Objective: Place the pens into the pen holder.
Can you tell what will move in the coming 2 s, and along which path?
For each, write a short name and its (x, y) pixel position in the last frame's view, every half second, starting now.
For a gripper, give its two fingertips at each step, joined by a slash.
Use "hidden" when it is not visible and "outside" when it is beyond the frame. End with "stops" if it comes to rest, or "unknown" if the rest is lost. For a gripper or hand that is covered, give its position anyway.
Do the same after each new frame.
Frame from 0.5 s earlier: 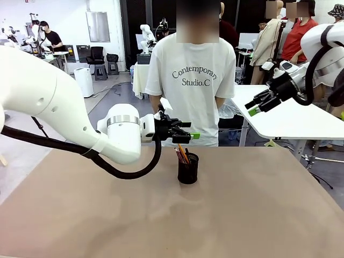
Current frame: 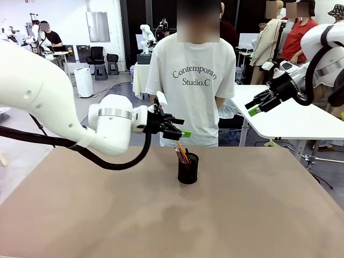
robot's left gripper: (188, 134)/(182, 122) (165, 123)/(160, 111) (145, 108)/(142, 96) (137, 97)/(133, 85) (134, 94)/(129, 82)

